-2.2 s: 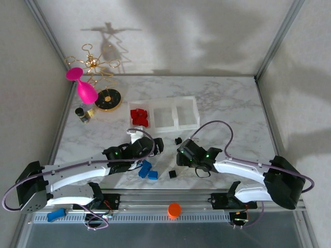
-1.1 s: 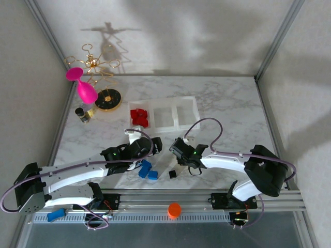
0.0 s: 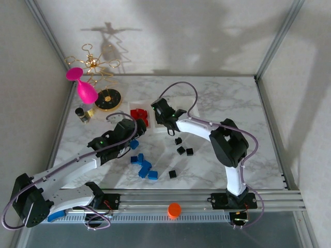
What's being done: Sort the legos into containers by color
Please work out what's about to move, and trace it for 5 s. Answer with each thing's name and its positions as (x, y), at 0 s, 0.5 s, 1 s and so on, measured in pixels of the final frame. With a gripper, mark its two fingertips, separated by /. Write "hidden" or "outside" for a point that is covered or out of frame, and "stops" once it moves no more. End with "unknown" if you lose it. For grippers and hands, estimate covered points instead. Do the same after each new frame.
black lego brick: (190, 152) (190, 152) (190, 152) hidden hidden hidden hidden hidden hidden (167, 114) (167, 114)
robot's left gripper: (122, 130)/(139, 122) (127, 131)/(144, 123) (142, 144)/(159, 139) (148, 149)/(166, 146) (148, 149)/(166, 145) (146, 147)/(164, 144) (134, 137)/(150, 129) (122, 132)/(139, 123) (125, 134)/(142, 125) (134, 140)/(151, 134) (138, 147)/(155, 142)
robot's right gripper: (161, 115)/(167, 114) (163, 114)/(174, 112) (178, 137)/(192, 135) (185, 152)/(197, 150) (187, 154)/(195, 153) (187, 150)/(192, 149) (173, 129)/(178, 128) (165, 113)/(170, 112) (162, 112)/(172, 110) (173, 131)/(186, 128) (175, 149)/(187, 146)

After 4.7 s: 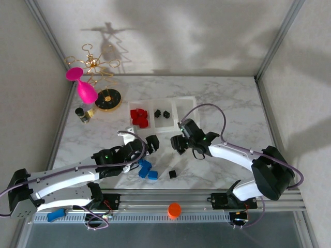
black lego brick: (181, 150) hidden hidden hidden hidden hidden (163, 124) stops
robot's left gripper: (137, 144)/(154, 138) (138, 148)/(155, 142) (137, 148)/(154, 142) (137, 148)/(154, 142) (130, 140)/(146, 133) (123, 135)/(139, 127) (125, 135)/(141, 127) (131, 142)/(147, 135) (138, 145)/(154, 139) (137, 145)/(153, 139) (133, 143)/(149, 137)
robot's right gripper: (174, 141)/(187, 138) (177, 149)/(188, 146) (178, 150)/(185, 148) (178, 150)/(183, 148) (166, 126)/(171, 125) (161, 113)/(168, 112) (163, 113)/(173, 111) (173, 134)/(185, 131) (173, 141)/(183, 138) (175, 142)/(181, 140) (170, 130)/(175, 128)

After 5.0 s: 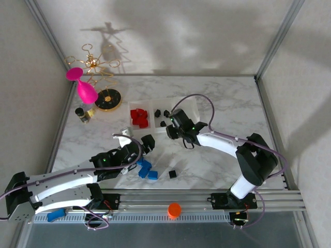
robot's left gripper: (133, 143)/(149, 137) (125, 136)/(142, 128) (125, 134)/(142, 127) (127, 136)/(144, 129) (133, 147)/(149, 142) (130, 158)/(147, 152) (130, 159)/(146, 153) (130, 159)/(146, 153) (131, 153)/(147, 148) (130, 143)/(147, 137) (126, 140)/(142, 132)
robot's right gripper: (170, 130)/(175, 129) (161, 117)/(166, 116) (158, 111)/(168, 109) (161, 115)/(172, 113) (168, 142)/(181, 138) (164, 174)/(177, 168) (168, 177)/(178, 173) (170, 174)/(175, 172) (168, 152)/(174, 151) (167, 120)/(172, 119) (164, 110)/(170, 109)

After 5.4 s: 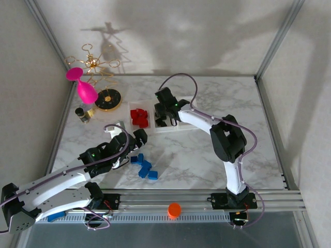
blue lego brick: (153, 175) (153, 175) (153, 175) hidden hidden hidden (151, 168) (161, 152) hidden hidden (190, 117)
blue lego brick: (143, 173) (143, 173) (143, 173) (143, 173) (143, 173) (140, 172) (135, 170) stops
robot's left gripper: (125, 139)/(142, 132) (125, 142)/(141, 135) (120, 151)/(135, 143) (117, 154)/(132, 146) (116, 155)/(131, 147) (116, 155)/(131, 147) (116, 155)/(132, 146) (117, 152)/(133, 143) (126, 144)/(142, 137) (134, 139)/(150, 132) (136, 137)/(153, 130)
robot's right gripper: (160, 108)/(169, 106) (159, 124)/(171, 120) (157, 162)/(169, 154) (149, 179)/(161, 168) (148, 181)/(158, 170) (150, 178)/(155, 172) (151, 172)/(155, 168) (157, 159)/(161, 155) (182, 125)/(188, 125) (186, 110)/(192, 110) (184, 108)/(193, 108)

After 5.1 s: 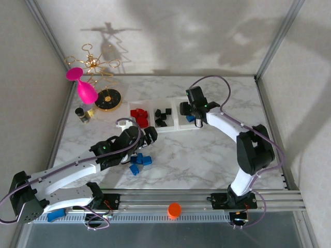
robot's left gripper: (136, 137)/(152, 130) (126, 139)/(143, 132) (120, 148)/(136, 140) (115, 152)/(131, 143) (114, 153)/(130, 144) (114, 153)/(130, 144) (114, 153)/(130, 144) (117, 150)/(134, 142) (126, 144)/(143, 137) (134, 139)/(151, 132) (135, 138)/(152, 131)
robot's right gripper: (183, 108)/(193, 108) (169, 127)/(180, 124) (151, 148)/(163, 143) (145, 163)/(158, 157) (142, 165)/(155, 159) (145, 162)/(155, 158) (146, 160)/(153, 157) (157, 147)/(165, 145) (179, 121)/(186, 121) (182, 104)/(189, 105) (180, 102)/(191, 103)

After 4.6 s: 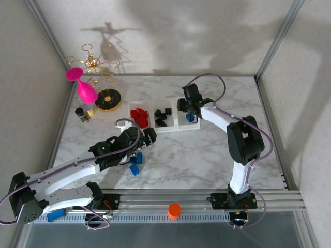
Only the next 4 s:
robot's left gripper: (134, 138)/(151, 131) (134, 137)/(151, 130) (124, 140)/(140, 133) (115, 150)/(130, 141) (108, 152)/(124, 142) (108, 152)/(123, 143) (109, 152)/(124, 142) (112, 150)/(128, 141) (122, 143)/(139, 135)
robot's right gripper: (181, 105)/(188, 105) (180, 102)/(192, 102) (165, 124)/(178, 122) (145, 151)/(159, 145) (133, 157)/(147, 152) (141, 157)/(152, 153) (145, 156)/(151, 154) (152, 152)/(155, 151) (180, 119)/(184, 119)

